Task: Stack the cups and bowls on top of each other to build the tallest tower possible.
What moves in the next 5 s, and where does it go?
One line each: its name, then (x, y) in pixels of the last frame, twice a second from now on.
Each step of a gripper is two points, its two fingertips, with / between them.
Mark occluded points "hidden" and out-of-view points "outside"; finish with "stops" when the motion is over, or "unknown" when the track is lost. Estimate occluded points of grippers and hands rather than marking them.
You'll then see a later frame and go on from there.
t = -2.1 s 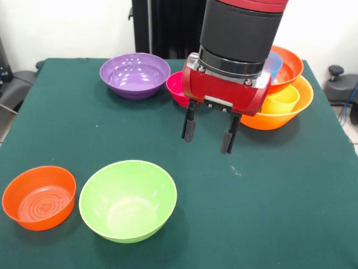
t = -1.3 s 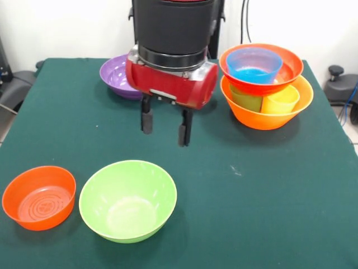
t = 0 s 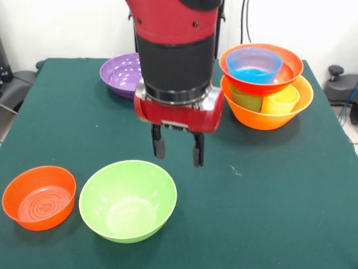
light green bowl: (128, 201) (128, 201) (128, 201) (128, 201) (128, 201) (128, 201) (128, 201) (127, 201) (125, 199) (120, 198) (121, 201)
gripper: (193, 167)/(166, 160) (191, 190)/(164, 184) (181, 208)/(154, 201) (176, 217)/(150, 210) (178, 224)/(154, 218) (184, 225)/(160, 219) (187, 217)/(164, 212) (182, 213)/(160, 208) (171, 213)/(162, 211) (159, 213)/(159, 213) (161, 214)/(161, 214)

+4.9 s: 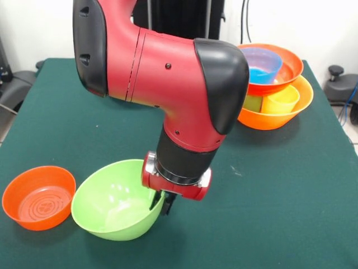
light green bowl: (119, 200) (129, 202) (161, 201) (195, 168) (219, 140) (239, 112) (263, 79) (280, 42) (269, 36) (263, 32) (255, 23)
gripper: (160, 213)/(160, 213) (174, 216)/(174, 216) (199, 216)/(199, 216) (235, 184)/(235, 184) (263, 153)/(263, 153) (285, 124)/(285, 124) (318, 87)/(318, 87) (330, 50)/(330, 50) (310, 44)/(310, 44) (304, 42)/(304, 42) (293, 30)/(293, 30)

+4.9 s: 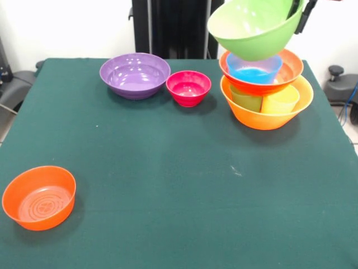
light green bowl: (256, 25) (253, 14) (259, 16) (263, 17) (262, 21) (256, 30) (251, 39) (249, 50) (246, 52) (245, 62) (252, 55)
gripper: (295, 33)/(295, 33) (292, 22)/(292, 22) (299, 22)/(299, 22) (305, 23)/(305, 23) (303, 26)/(303, 26) (294, 37)/(294, 37) (290, 45)/(290, 45) (285, 60)/(285, 60) (281, 61)/(281, 61) (279, 71)/(279, 71) (289, 69)/(289, 69)

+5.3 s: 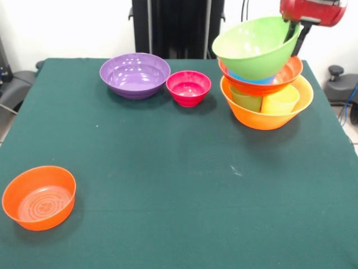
light green bowl: (257, 48) (258, 41) (257, 43) (256, 42) (255, 40) (252, 34) (253, 28) (257, 26) (260, 26) stops
gripper: (290, 56)/(290, 56) (291, 50)/(291, 50) (289, 52)/(289, 52) (288, 51)/(288, 51) (287, 49)/(287, 49) (282, 44)/(282, 44) (283, 36)/(283, 36) (287, 34)/(287, 34) (291, 33)/(291, 33) (291, 34)/(291, 34) (290, 37)/(290, 37)

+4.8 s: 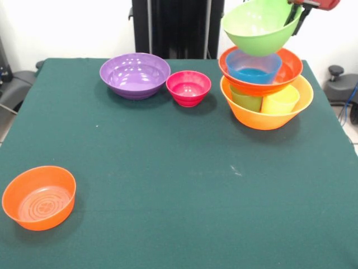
light green bowl: (262, 26) (258, 30) (252, 34) (249, 39) (250, 41) (249, 41) (250, 43) (253, 47) (256, 53) stops
gripper: (291, 35)/(291, 35) (286, 40)/(286, 40) (279, 45)/(279, 45) (276, 50)/(276, 50) (276, 53)/(276, 53) (276, 53)/(276, 53) (276, 53)/(276, 53) (280, 58)/(280, 58) (283, 65)/(283, 65) (285, 68)/(284, 68) (294, 72)/(277, 66)

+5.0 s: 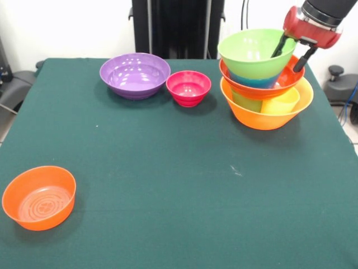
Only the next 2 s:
gripper: (295, 72)/(277, 66) (297, 71)/(279, 65) (300, 66)/(282, 60) (306, 54)/(287, 48) (316, 44)/(296, 38)

